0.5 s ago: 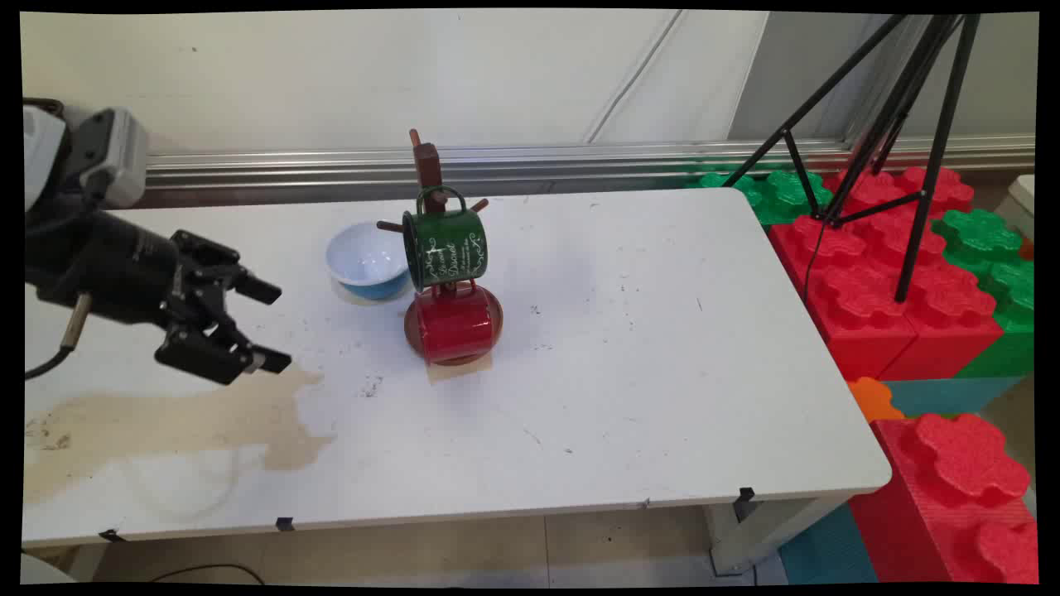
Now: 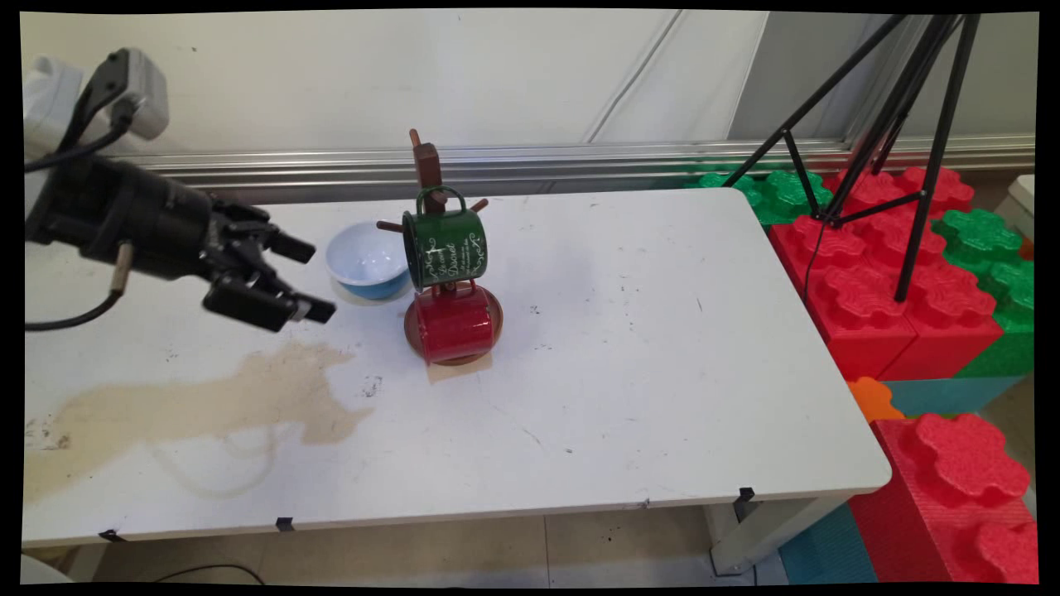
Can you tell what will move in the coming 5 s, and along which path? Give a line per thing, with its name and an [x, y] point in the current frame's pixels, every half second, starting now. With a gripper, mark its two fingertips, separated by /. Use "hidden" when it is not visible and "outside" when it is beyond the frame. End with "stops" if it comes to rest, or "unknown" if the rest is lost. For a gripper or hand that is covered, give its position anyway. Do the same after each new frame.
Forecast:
green mug with white lettering: [446, 245] [446, 245] [446, 245] [446, 245] [446, 245] [443, 244] [441, 242] [444, 245] [445, 242] [459, 242] [426, 262]
black robot gripper: [331, 311]/[313, 253] [377, 294]/[358, 242] [423, 277]/[403, 232] [451, 282]/[431, 242] [462, 279]/[442, 242] [455, 272]/[442, 247] [445, 266]/[439, 254] [447, 270]/[442, 260] [450, 267]/[445, 257] [461, 271]/[456, 259] [423, 293]/[420, 281]

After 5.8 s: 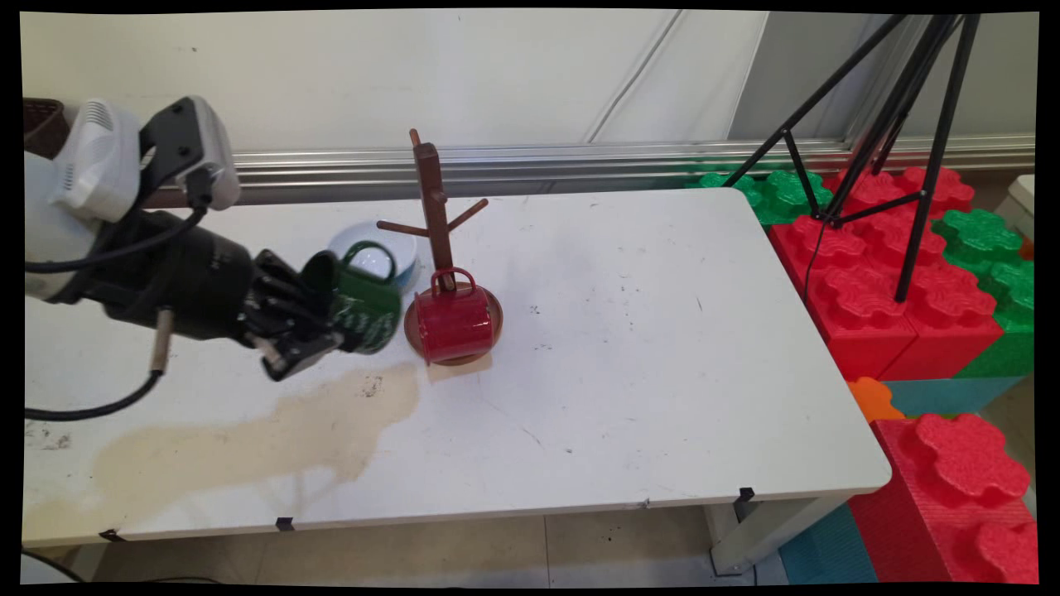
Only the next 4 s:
green mug with white lettering: [354, 303] [297, 314] [269, 311] [253, 304] [242, 295] [242, 292] [247, 295] [251, 299] [253, 301]
black robot gripper: [343, 336]/[341, 323] [284, 347]/[285, 334] [258, 343]/[260, 331] [242, 333]/[244, 321] [229, 320]/[232, 308] [231, 315]/[234, 305] [237, 316]/[240, 306] [241, 322]/[244, 313] [243, 326]/[247, 316]

